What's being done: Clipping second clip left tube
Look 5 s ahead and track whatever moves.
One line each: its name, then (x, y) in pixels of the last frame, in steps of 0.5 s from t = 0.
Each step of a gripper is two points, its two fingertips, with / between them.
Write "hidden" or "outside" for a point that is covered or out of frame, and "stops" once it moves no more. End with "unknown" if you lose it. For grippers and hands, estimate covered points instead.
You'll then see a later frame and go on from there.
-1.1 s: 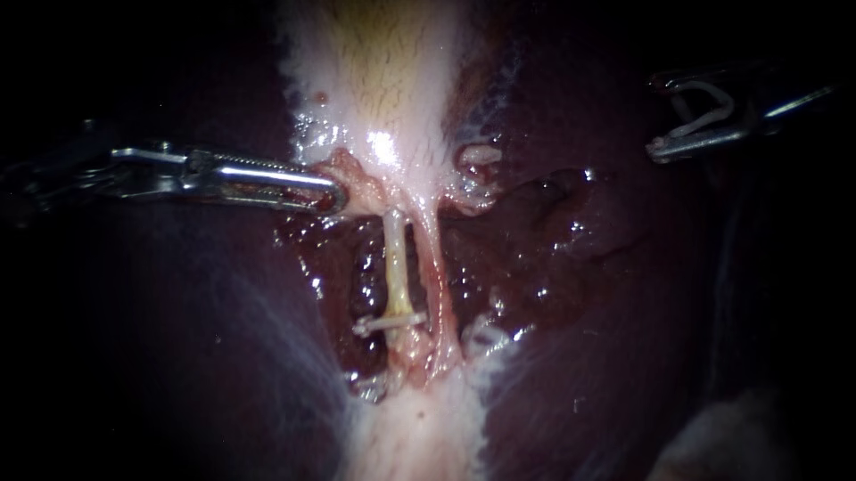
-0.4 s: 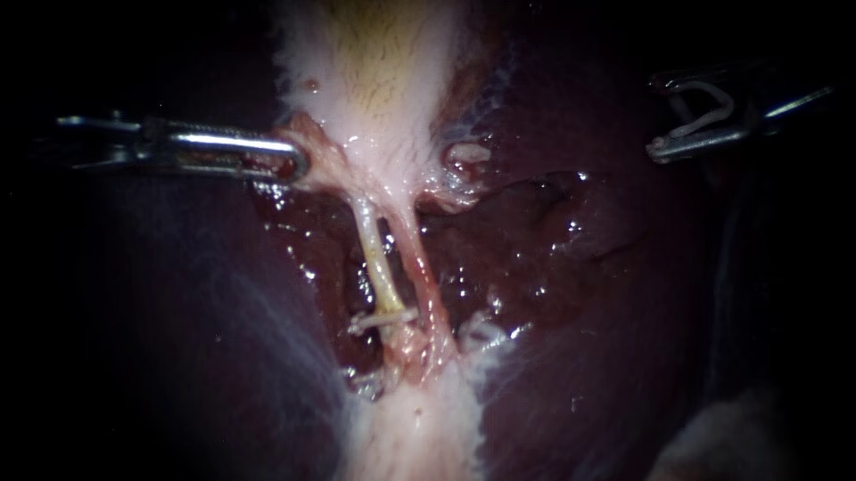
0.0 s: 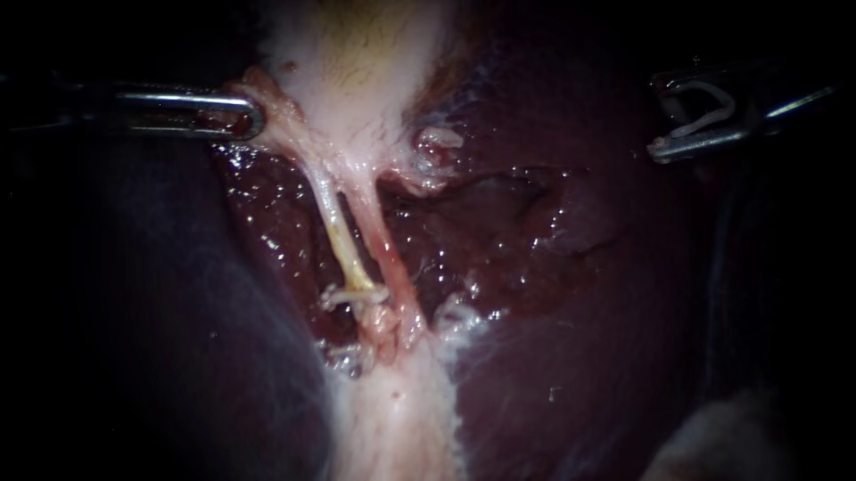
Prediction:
white surgical clip: (700, 112) (682, 126) (639, 159) (559, 227) (477, 273) (445, 281) (423, 285) (411, 287) (402, 288) (393, 290) (379, 289)
left gripper: (263, 120)/(258, 110) (264, 121)/(259, 110) (266, 123)/(261, 112) (269, 124)/(263, 114) (272, 126)/(266, 115) (272, 126)/(267, 116) (274, 127)/(268, 116) (275, 128)/(270, 118) (277, 131)/(272, 120) stops
right gripper: (651, 154)/(655, 83) (634, 168)/(637, 96) (591, 203)/(593, 130) (508, 271)/(510, 195) (428, 318)/(431, 242) (393, 327)/(396, 253) (373, 330)/(378, 258) (364, 331)/(371, 261) (359, 332)/(365, 264) (353, 333)/(360, 267) (336, 331)/(349, 267)

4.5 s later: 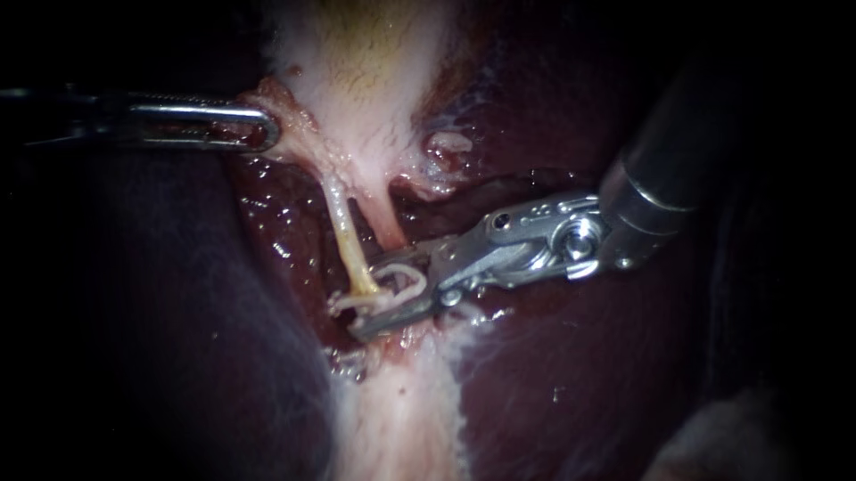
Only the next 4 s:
white surgical clip: (393, 290) (379, 289) (364, 289) (369, 273) (362, 300) (354, 330) (346, 337) stops
yellowish duct: (348, 246) (348, 246) (348, 247) (351, 247) (350, 253) (344, 269) (341, 276) stops
right gripper: (353, 333)/(360, 267) (336, 331)/(349, 267) (319, 329)/(338, 267) (325, 314)/(342, 254) (317, 341)/(332, 282) (304, 372)/(310, 316) (295, 375)/(298, 331) (292, 374)/(292, 343) (298, 366)/(297, 350)

